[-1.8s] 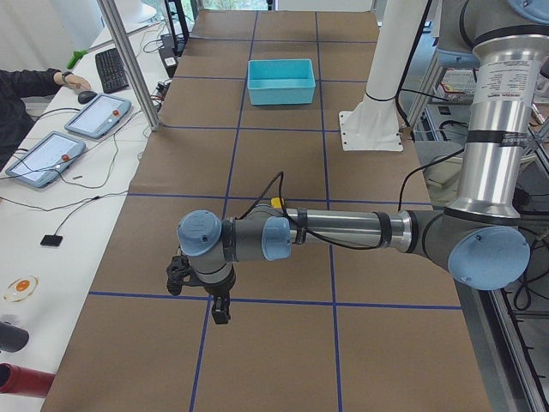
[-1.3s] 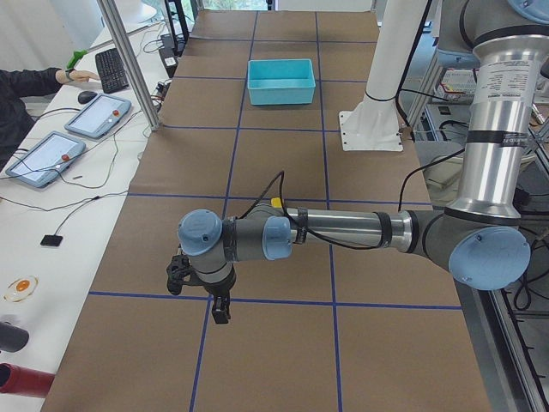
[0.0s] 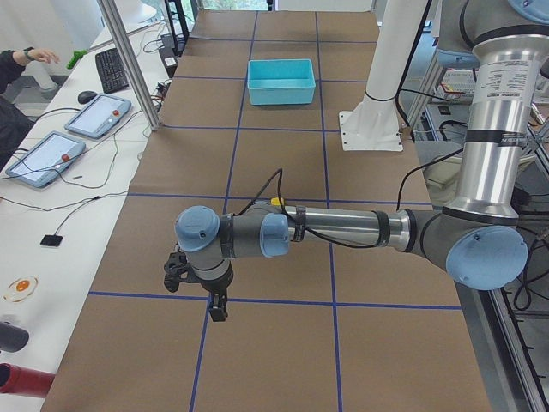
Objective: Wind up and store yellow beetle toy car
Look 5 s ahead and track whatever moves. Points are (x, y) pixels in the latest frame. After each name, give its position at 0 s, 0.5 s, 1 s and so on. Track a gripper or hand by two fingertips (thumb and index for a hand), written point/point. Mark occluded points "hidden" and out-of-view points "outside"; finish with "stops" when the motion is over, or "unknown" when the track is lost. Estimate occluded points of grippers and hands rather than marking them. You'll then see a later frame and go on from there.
human hand on the left: (49, 62)/(59, 61) (36, 85)/(44, 83) (23, 106)/(29, 105) (23, 108)/(30, 107) (28, 108)/(35, 107) (35, 108)/(42, 106) (41, 108)/(49, 106) (37, 112)/(45, 110) (34, 116)/(41, 114) (31, 119)/(38, 118) outside
robot's left gripper: (223, 316)/(226, 283) (223, 315)/(226, 282) (216, 302)/(220, 270) (213, 223)/(226, 201) (238, 170)/(258, 158) (245, 160)/(268, 156) (259, 169)/(282, 168) (263, 186)/(286, 184) (263, 196)/(285, 194) (262, 202)/(284, 199) (262, 203)/(284, 201)

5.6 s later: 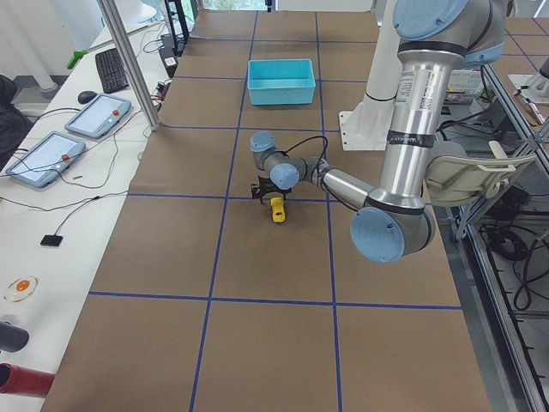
robot's left gripper: (262, 204)/(283, 201) (266, 203)/(287, 200) (268, 204)/(288, 200) (268, 205)/(287, 201) (272, 208)/(284, 206) (274, 203)/(286, 201) (274, 198)/(286, 197) (272, 195)/(284, 194) (272, 195)/(284, 195) (273, 197)/(285, 197) (276, 202)/(287, 202)

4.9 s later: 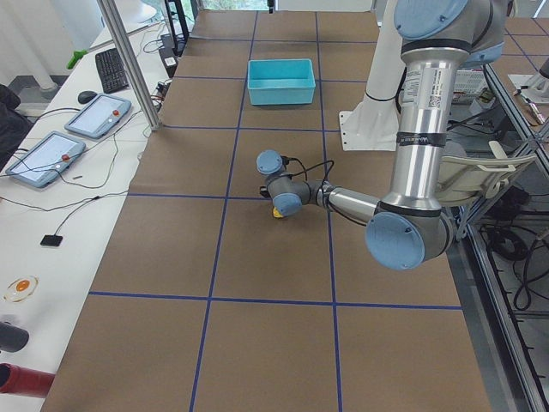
yellow beetle toy car: (278, 206) (279, 214) hidden hidden hidden (283, 160) (284, 148) (284, 142) stops
robot's left gripper: (275, 201)/(287, 201) (277, 208)/(289, 207) (273, 225)/(285, 224) (263, 248)/(287, 245) (261, 250)/(285, 246) (259, 248)/(284, 245) (248, 237)/(273, 229) (236, 218)/(259, 207) (228, 216)/(248, 199) (220, 238)/(237, 217) (221, 264)/(234, 240)
robot's right gripper: (271, 15)/(269, 8) (271, 15)/(269, 8) (271, 15)/(269, 8) (273, 15)/(271, 9) (273, 15)/(271, 9) (273, 15)/(271, 9) (273, 15)/(271, 9) (273, 16)/(271, 9) (271, 18)/(269, 12) (266, 21)/(261, 15) (265, 43)/(254, 39)

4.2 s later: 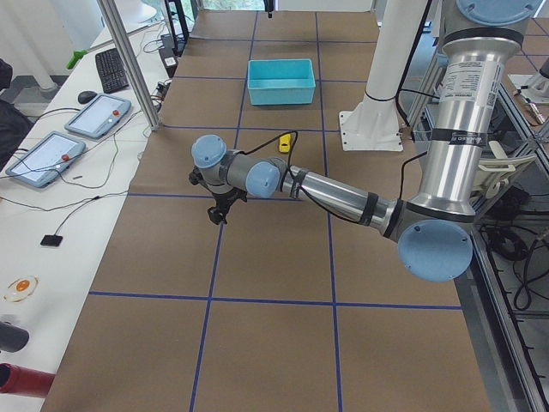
human hand on the left: outside outside (2, 95)/(4, 102) (3, 99)/(7, 106) (4, 103)/(11, 112) (5, 108)/(11, 116) (6, 114)/(11, 120) (14, 117)/(20, 120) (27, 119)/(36, 118) stops
robot's left gripper: (225, 223)/(243, 203) (219, 248)/(235, 226) (224, 276)/(236, 250) (243, 299)/(250, 269) (246, 300)/(248, 269) (249, 305)/(249, 274) (251, 307)/(251, 276) stops
robot's right gripper: (270, 20)/(266, 14) (265, 26)/(258, 22) (264, 52)/(251, 47) (265, 66)/(249, 60) (271, 81)/(253, 79) (269, 83)/(252, 81) (266, 74)/(248, 71) (273, 80)/(256, 77) (284, 104)/(267, 100) (290, 127)/(272, 124) (295, 134)/(276, 131)

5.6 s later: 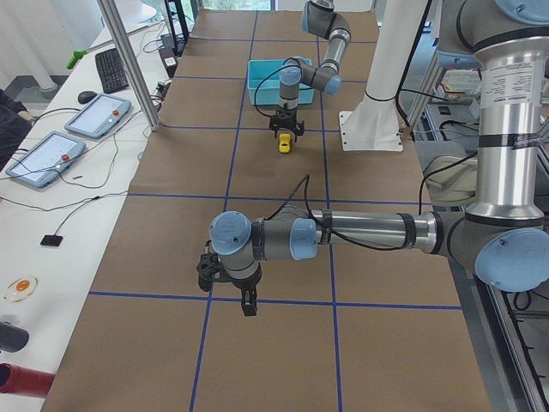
yellow beetle toy car: (284, 142) (284, 142) (284, 142) (284, 130) (284, 106) (283, 82) (283, 71) (282, 80) (281, 86) stops
robot's right gripper: (294, 143)/(276, 139) (294, 146)/(277, 142) (291, 146)/(279, 144) (290, 132)/(281, 130) (286, 83)/(277, 82) (291, 62)/(282, 62) (286, 79)/(277, 79) (285, 88)/(277, 88) (286, 89)/(277, 89) (287, 78)/(270, 79) (276, 46)/(261, 45)

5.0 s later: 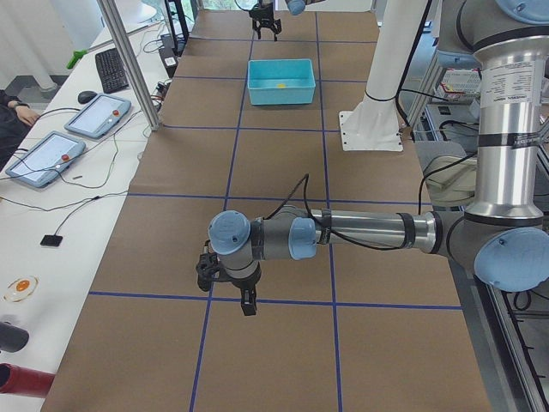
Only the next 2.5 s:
robot's right gripper: (275, 43)/(260, 41) (270, 17)/(262, 11) (271, 9)/(270, 3) (268, 7)/outside stops

